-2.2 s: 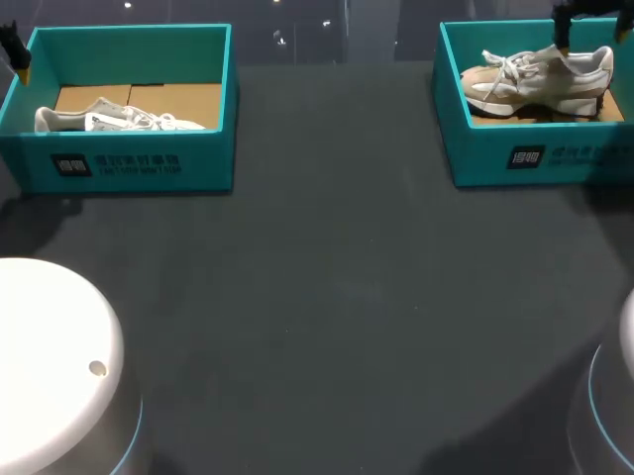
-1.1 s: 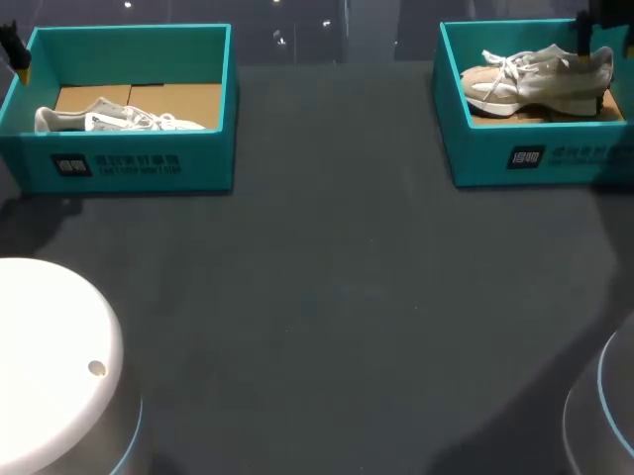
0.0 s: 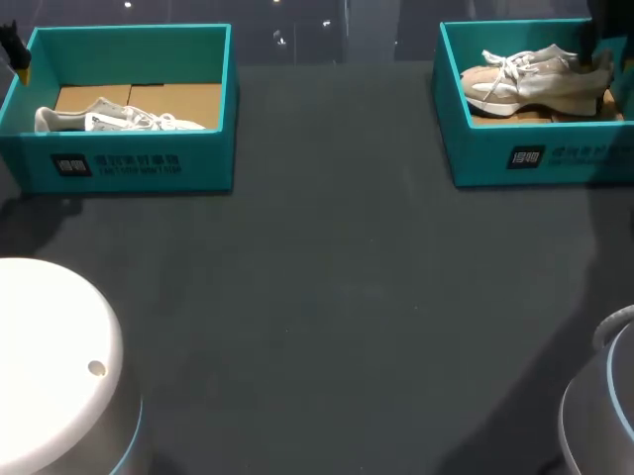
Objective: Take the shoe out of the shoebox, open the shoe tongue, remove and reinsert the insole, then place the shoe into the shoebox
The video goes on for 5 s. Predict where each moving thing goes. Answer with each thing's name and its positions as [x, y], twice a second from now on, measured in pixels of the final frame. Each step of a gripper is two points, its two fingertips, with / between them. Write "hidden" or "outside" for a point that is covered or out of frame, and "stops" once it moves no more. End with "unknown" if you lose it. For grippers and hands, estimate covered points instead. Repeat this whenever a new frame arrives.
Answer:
white and beige sneaker: [538, 83] [538, 83] [537, 84] [534, 83] [535, 70] [542, 48] [549, 28] [552, 17] [556, 5] [534, 17] [494, 44]
robot's right gripper: [588, 76]/[619, 71] [585, 84]/[615, 80] [583, 90]/[614, 86] [594, 89]/[602, 88] [600, 75]/[608, 74] [612, 44]/[621, 42] [629, 16]/outside [632, 5]/outside outside outside outside

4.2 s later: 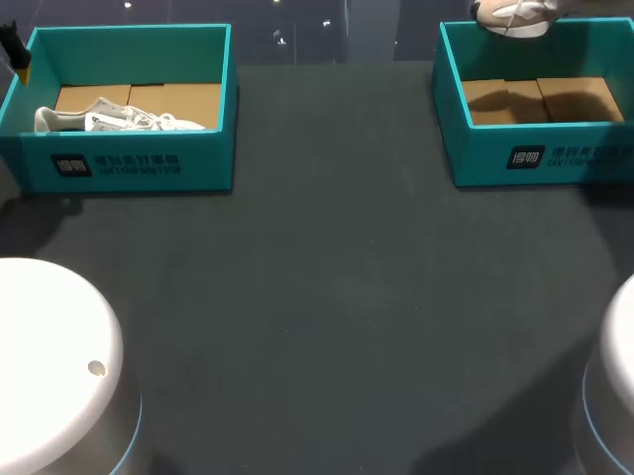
white and beige sneaker: [558, 0] [518, 28] [478, 55] [440, 88] [417, 133] [406, 151] [364, 217] [350, 251] [342, 267] [334, 288] [329, 301]
robot's right gripper: outside outside outside [539, 58]/[550, 54] [516, 107]/[528, 104] [510, 117]/[522, 114] [461, 191]/[472, 188] [452, 230]/[463, 228] [446, 252]/[456, 250] [430, 277]/[440, 276] [424, 297]/[434, 297]

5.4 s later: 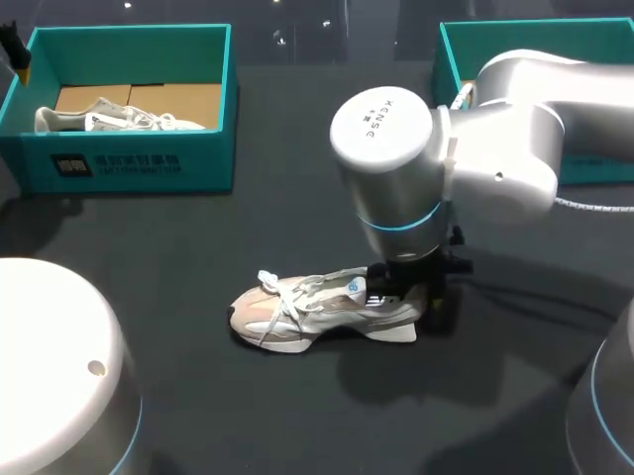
robot's right gripper: [421, 304]/[431, 304] [417, 305]/[432, 304] [399, 295]/[444, 292] [385, 270]/[443, 255] [408, 263]/[461, 241] [429, 261]/[473, 229] [441, 275]/[459, 232] [477, 290]/[463, 242] [472, 306]/[464, 256] [481, 312]/[478, 264] [484, 322]/[483, 275]

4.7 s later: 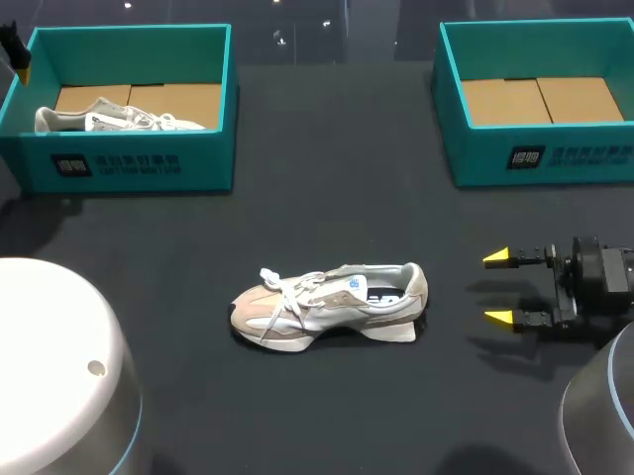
robot's right gripper: [485, 318]/[483, 270] [485, 324]/[484, 278] [480, 326]/[480, 281] [462, 320]/[464, 276] [441, 323]/[444, 278] [427, 326]/[431, 281] [419, 330]/[423, 284] [412, 329]/[414, 284] [408, 329]/[407, 284] [401, 330]/[399, 285] [394, 332]/[391, 287]

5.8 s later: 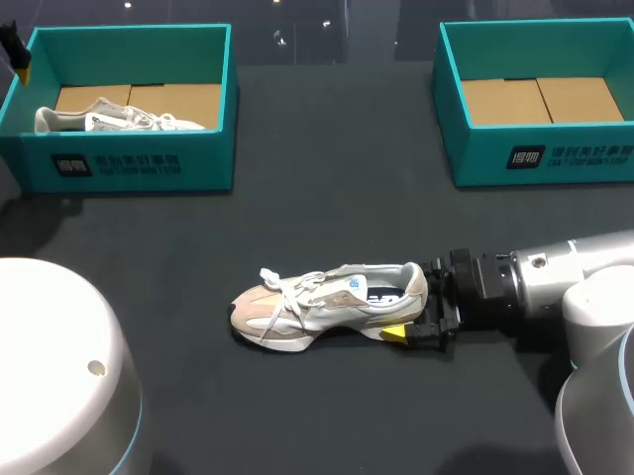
robot's left gripper: [21, 81]/outside [21, 81]/outside [21, 81]/outside [21, 81]/outside [21, 81]/outside [27, 80]/outside [54, 106]/outside [89, 135]/[35, 166] [106, 145]/[61, 183] [140, 175]/[124, 222] [166, 182]/[167, 229]

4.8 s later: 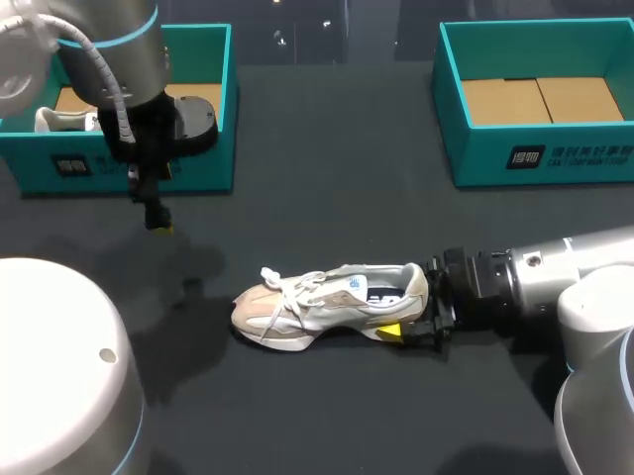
robot's left gripper: [163, 184]/[165, 232] [170, 190]/[180, 235] [185, 225]/[225, 262] [187, 234]/[245, 256] [228, 255]/[290, 266] [248, 255]/[308, 267] [279, 267]/[338, 274] [302, 276]/[358, 278] [314, 280]/[367, 284] [312, 289]/[363, 297] [311, 291]/[355, 302]

